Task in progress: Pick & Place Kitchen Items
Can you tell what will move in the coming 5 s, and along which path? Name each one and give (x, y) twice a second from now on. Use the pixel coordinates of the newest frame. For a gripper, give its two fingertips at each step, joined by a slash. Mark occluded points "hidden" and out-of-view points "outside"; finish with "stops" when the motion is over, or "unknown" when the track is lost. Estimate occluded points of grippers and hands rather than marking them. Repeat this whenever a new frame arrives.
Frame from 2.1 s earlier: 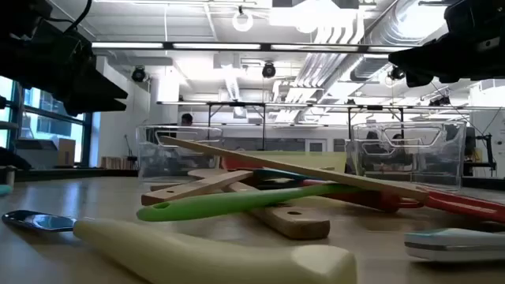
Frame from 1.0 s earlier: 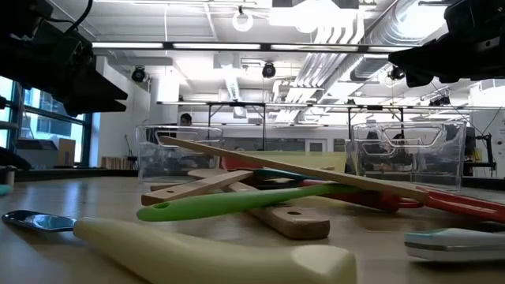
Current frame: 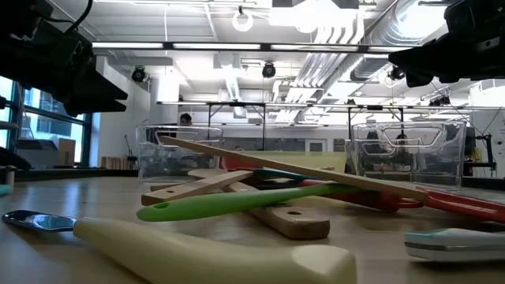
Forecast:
wooden fork: (355, 185) (355, 185) (355, 185) (355, 185) (355, 185) (355, 185) (355, 185) (355, 185) (355, 185) (356, 184) (361, 177)
robot's left gripper: (125, 109)/(126, 99) (128, 104)/(129, 92) (130, 98)/(130, 83) (130, 97)/(132, 81) (131, 93)/(129, 75) (130, 85)/(122, 65) stops
robot's right gripper: (386, 57)/(386, 58) (388, 48)/(388, 48) (396, 46)/(396, 47) (394, 56)/(393, 56) (375, 7)/(370, 16) (320, 41)/(322, 58) (305, 112)/(317, 120) (307, 153)/(321, 155) (306, 172)/(321, 172) (307, 178)/(319, 178) (310, 178)/(315, 178)

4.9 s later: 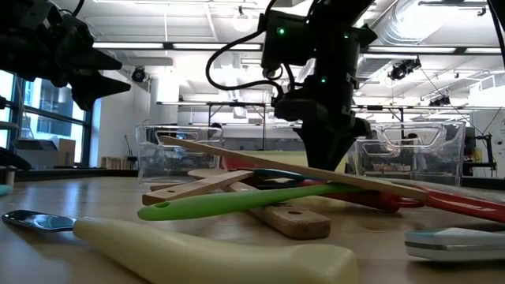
wooden fork: (360, 181) (368, 158) (353, 62) (367, 77) (389, 121) (403, 149) (405, 156) (407, 162) stops
robot's left gripper: (129, 85)/(121, 65) (129, 85)/(121, 65) (129, 85)/(121, 65) (128, 89)/(120, 70) (127, 93)/(119, 74) stops
robot's right gripper: (310, 178)/(315, 178) (298, 141)/(303, 143) (312, 31)/(318, 33) (355, 71)/(361, 71) (366, 118)/(372, 117) (373, 136)/(382, 135) (354, 131)/(378, 130) (314, 21)/(319, 40) (307, 22)/(299, 44) (313, 125)/(308, 130) (332, 167)/(326, 166)

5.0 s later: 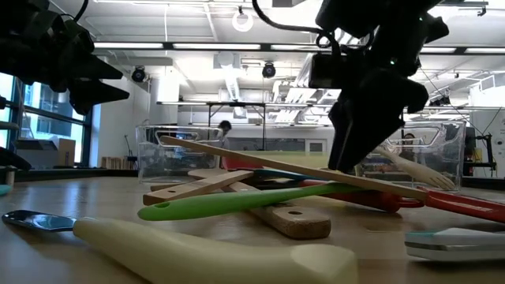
blue utensil: (309, 179) (310, 179) (317, 177) (324, 159) (301, 134) (278, 108) (281, 146) hidden hidden hidden hidden
flat wooden spatula: (229, 181) (229, 181) (231, 181) (240, 179) stops
robot's left gripper: (128, 93)/(122, 75) (128, 93)/(122, 75) (128, 93)/(122, 75) (128, 93)/(122, 75) (128, 93)/(122, 75) (128, 94)/(121, 75) (128, 94)/(121, 77) (128, 93)/(122, 76) (129, 95)/(125, 77) (123, 31)/(100, 0) outside
robot's right gripper: (332, 167)/(326, 166) (342, 202)/(333, 197) (337, 203)/(336, 203) (316, 147)/(316, 148) (260, 52)/(260, 53) (264, 94)/(265, 94) (283, 155)/(283, 155) (282, 159)/(287, 158) (268, 109)/(276, 110) outside outside

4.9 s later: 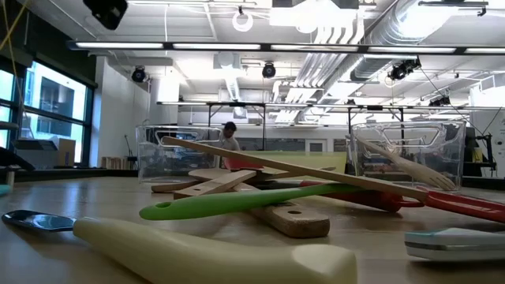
metal spatula with cream handle: (180, 251) (180, 251) (180, 251) (180, 251) (180, 251) (180, 251) (180, 251) (180, 251) (175, 258) (174, 259) (167, 259)
robot's left gripper: outside outside outside (193, 79)/(83, 43) (175, 184)/(56, 198) (174, 183)/(29, 190) (170, 229)/(35, 264) outside outside outside outside

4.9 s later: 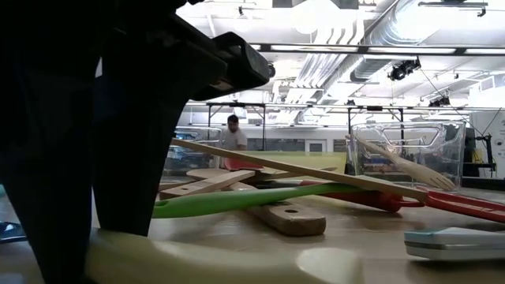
metal spatula with cream handle: (174, 260) (142, 255) (122, 248) (131, 147) (139, 76) (145, 19) (180, 15) (212, 30) (209, 65) (201, 104) (183, 141)
robot's left gripper: outside outside (81, 232)/(57, 240) (82, 180)/(58, 184) (134, 47)/(119, 43) outside outside (229, 24)/(230, 22) (217, 61)/(218, 60) (206, 106)/(208, 105) (194, 129)/(196, 128)

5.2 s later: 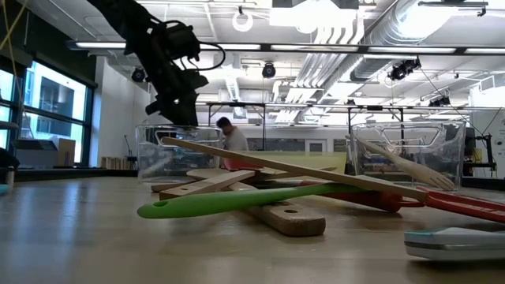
red spatula with wooden handle: (341, 177) (341, 177) (341, 177) (341, 177) (341, 177) (341, 177) (340, 177) (338, 176) (337, 170) (343, 71) (351, 2)
green silicone spatula: (251, 200) (251, 200) (251, 200) (251, 200) (251, 200) (251, 200) (249, 197) (258, 197) (263, 197) stops
flat wooden spatula: (234, 180) (234, 180) (234, 180) (234, 180) (234, 180) (234, 180) (231, 179) (227, 181) (223, 181) stops
robot's left gripper: (191, 131)/(198, 128) (198, 117)/(209, 109) (206, 40)/(210, 16) outside outside outside outside outside outside outside outside
robot's right gripper: outside outside outside (266, 91)/(266, 106) (251, 145)/(256, 149) (255, 151)/(261, 156) (256, 184)/(262, 182) (265, 191)/(267, 189) (257, 179)/(258, 179) (256, 58)/(257, 64) outside

